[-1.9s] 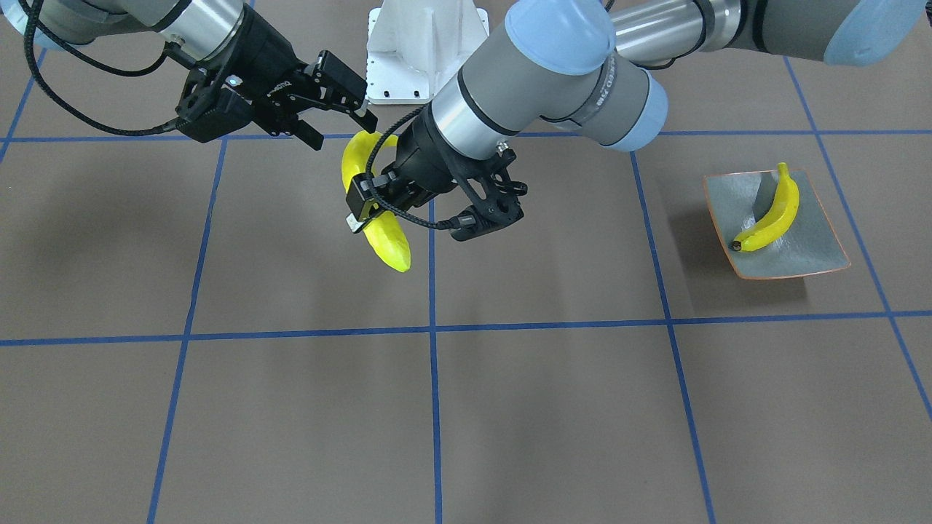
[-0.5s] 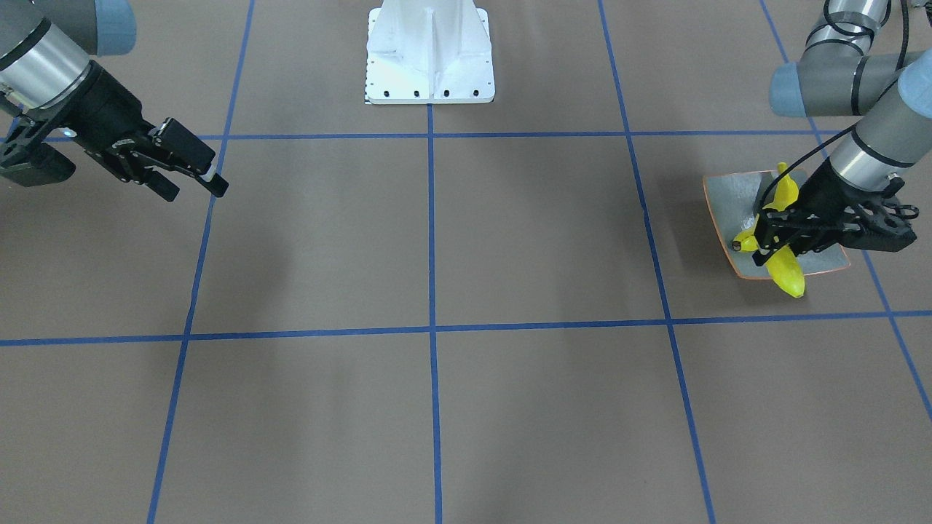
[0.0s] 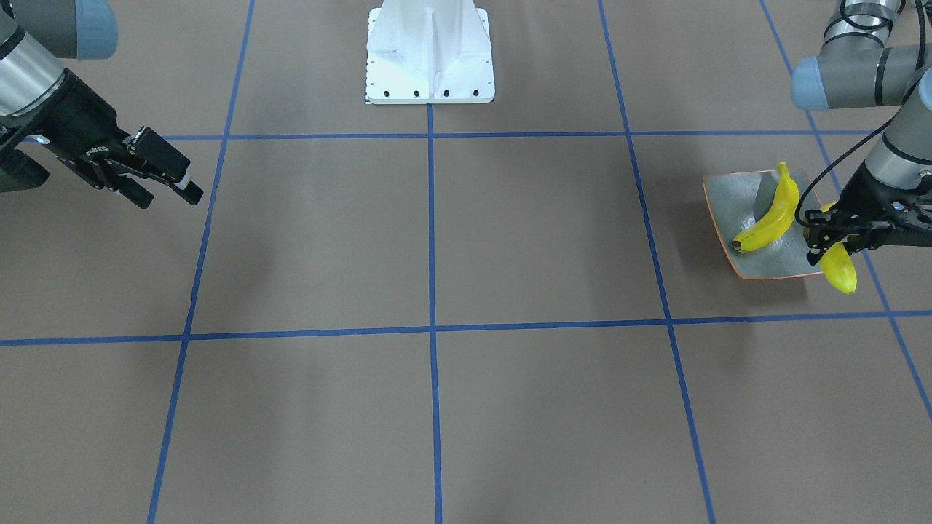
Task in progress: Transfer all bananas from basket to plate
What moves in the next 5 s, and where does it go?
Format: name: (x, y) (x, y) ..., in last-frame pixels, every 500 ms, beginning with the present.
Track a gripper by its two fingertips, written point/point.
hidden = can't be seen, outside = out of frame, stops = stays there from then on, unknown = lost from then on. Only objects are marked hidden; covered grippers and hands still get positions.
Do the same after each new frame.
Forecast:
bright yellow banana: (833, 250) (829, 247) (824, 244) (818, 240) (806, 235) (793, 230) (785, 227) stops
robot's left gripper: (838, 262)/(815, 261) (843, 263)/(820, 262) (832, 258)/(809, 257) (821, 251)/(799, 250) (835, 248)/(782, 245) (814, 231)/(759, 226) (764, 216)/(711, 215) (738, 211)/(686, 211) (723, 208)/(672, 209) (712, 206)/(661, 207) (708, 206)/(658, 207)
robot's right gripper: (199, 201)/(154, 204) (196, 202)/(151, 204) (193, 203)/(149, 205) (194, 203)/(149, 205) (194, 203)/(150, 205) (177, 202)/(134, 203) (70, 204)/(29, 201) outside outside outside outside

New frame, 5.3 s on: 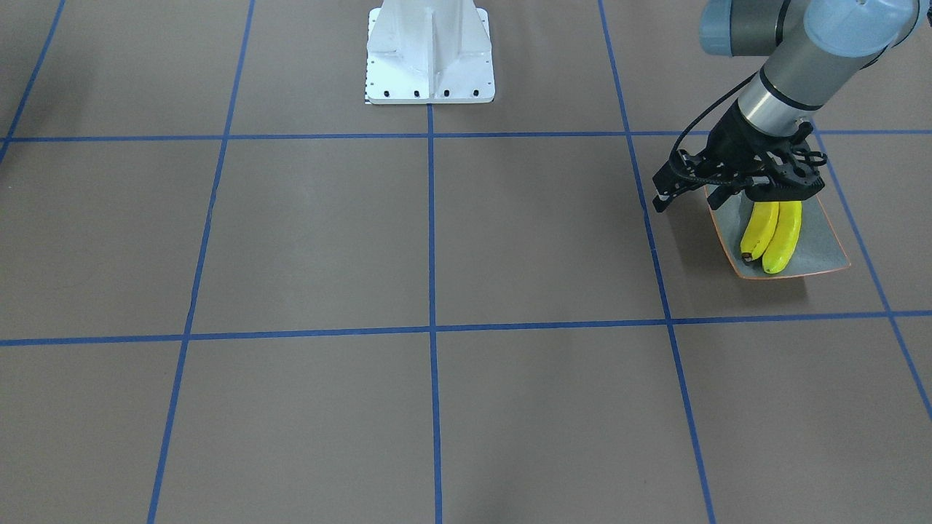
robot's left gripper: (708, 206)/(658, 207) (708, 206)/(658, 207) (709, 206)/(658, 207) (710, 206)/(660, 207) (711, 206)/(661, 207) (709, 206)/(659, 208) (704, 207)/(654, 208) (694, 209)/(644, 209) (660, 212)/(610, 215) (589, 214)/(544, 217) (519, 212)/(475, 216)
robot's right gripper: outside outside outside outside outside outside outside outside (1, 220)/outside (172, 195)/(152, 206) (303, 179)/(282, 189)

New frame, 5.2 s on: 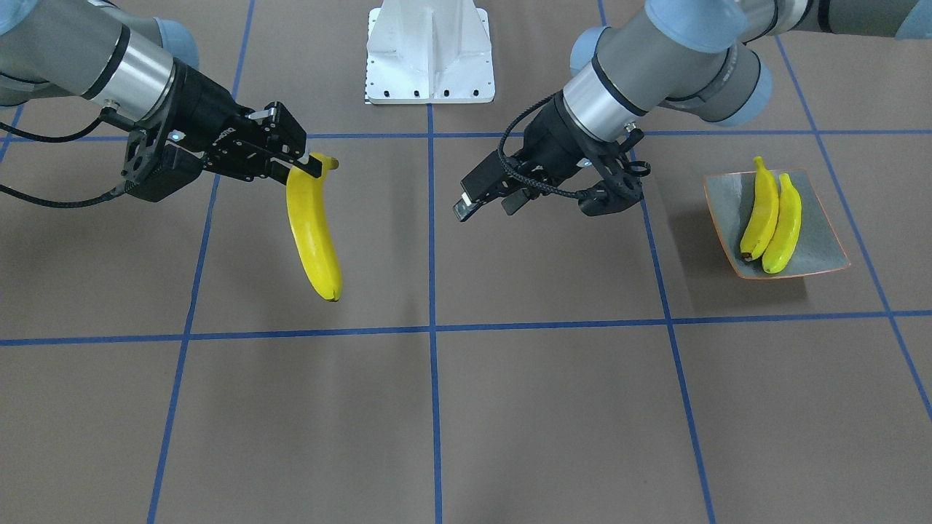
golden yellow banana: (310, 226) (338, 211) (366, 196) (387, 185) (389, 186) (394, 183) (399, 182) (404, 181) (409, 181) (513, 197) (633, 217)
robot's left gripper: (506, 210)/(461, 214) (458, 204)/(411, 209) (439, 209)/(391, 217) (427, 206)/(380, 215) (421, 202)/(375, 211) (417, 200)/(373, 208) (409, 199)/(373, 207) (399, 202)/(378, 206) (408, 205)/(387, 209) (507, 226)/(489, 228) (659, 245)/(643, 245)
robot's right gripper: (321, 173)/(301, 183) (363, 156)/(344, 167) (381, 137)/(363, 151) (393, 130)/(376, 145) (395, 131)/(378, 147) (400, 126)/(383, 142) (401, 121)/(385, 138) (399, 120)/(382, 139) (381, 102)/(349, 143) (319, 136)/(290, 169) (242, 179)/(213, 204)

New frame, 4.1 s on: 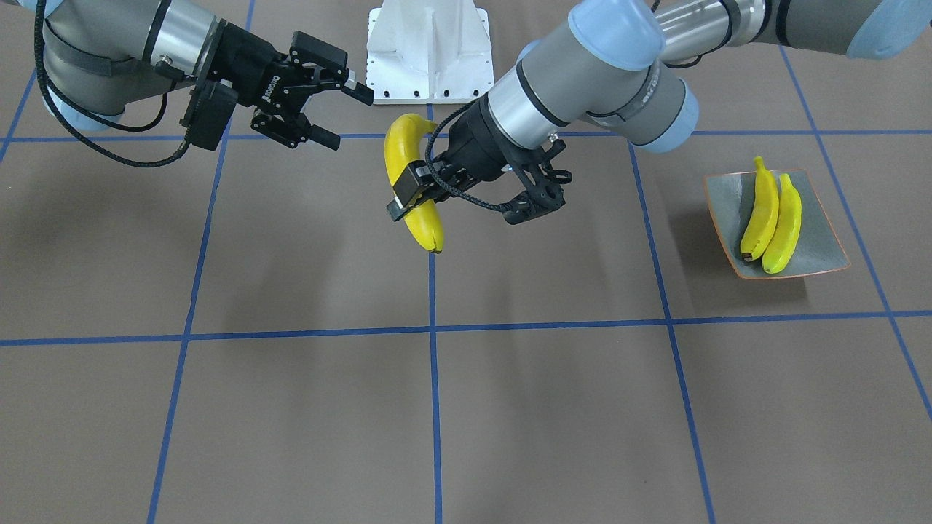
golden yellow banana: (409, 180) (530, 200) (651, 219) (771, 239) (819, 247) (860, 254) (845, 248) (830, 242) (815, 236) (802, 229) (802, 229)
robot's left gripper: (413, 207)/(393, 211) (528, 228)/(510, 230) (679, 248)/(663, 248) (785, 262)/(765, 260) (860, 270)/(834, 270) (868, 268)/(841, 271) (849, 264)/(823, 267) (840, 258)/(814, 260) (847, 254)/(801, 258) (836, 241)/(776, 243) (777, 220)/(719, 224)
robot's right gripper: (374, 103)/(343, 145) (308, 143)/(279, 175) (230, 184)/(200, 208) (148, 215)/(113, 234) (56, 242)/(10, 258) (27, 244)/outside (26, 241)/outside (27, 241)/outside (29, 242)/outside (27, 238)/outside outside

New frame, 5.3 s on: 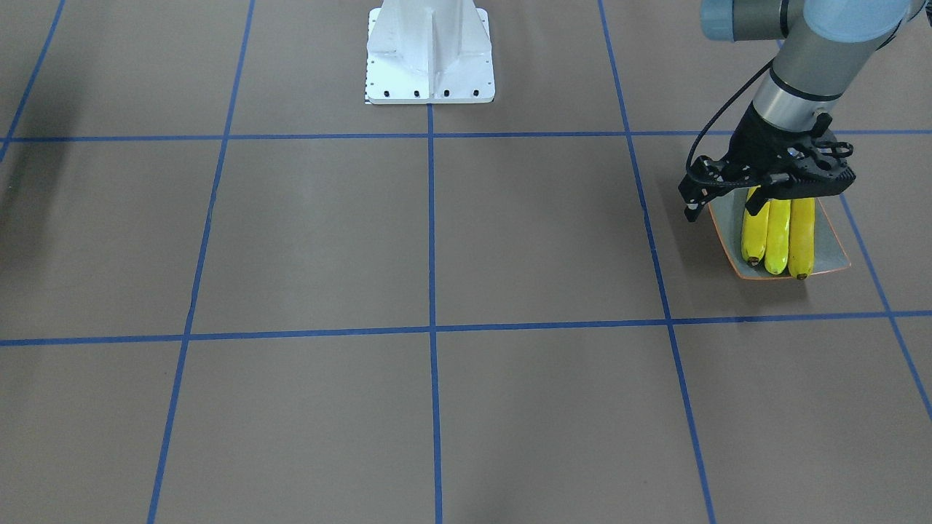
robot's left gripper: (749, 213)/(692, 217) (737, 210)/(681, 215) (727, 209)/(672, 214) (710, 205)/(657, 212) (705, 205)/(652, 211) (699, 204)/(646, 211) (682, 202)/(630, 209) (673, 201)/(621, 209) (671, 195)/(619, 202) (669, 187)/(617, 193) (668, 184)/(616, 190)

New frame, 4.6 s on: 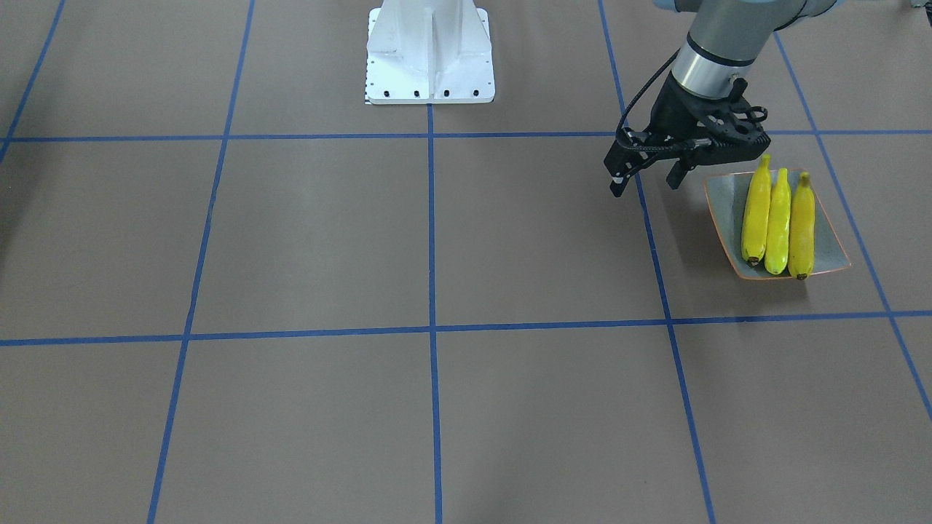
yellow banana: hidden hidden hidden hidden hidden hidden hidden hidden (238, 260) (293, 231) (347, 202)
robot's left gripper: (669, 186)/(617, 192) (667, 183)/(615, 189) (664, 183)/(612, 189) (661, 184)/(610, 189) (658, 183)/(607, 188) (648, 187)/(597, 192) (632, 203)/(581, 210) (600, 218)/(547, 227) (549, 230)/(494, 240) (503, 244)/(450, 245) (473, 252)/(424, 241)
robot's right gripper: outside outside outside outside outside outside outside (162, 231)/(137, 242) (259, 207)/(236, 219) (315, 177)/(294, 190) (356, 151)/(335, 165)

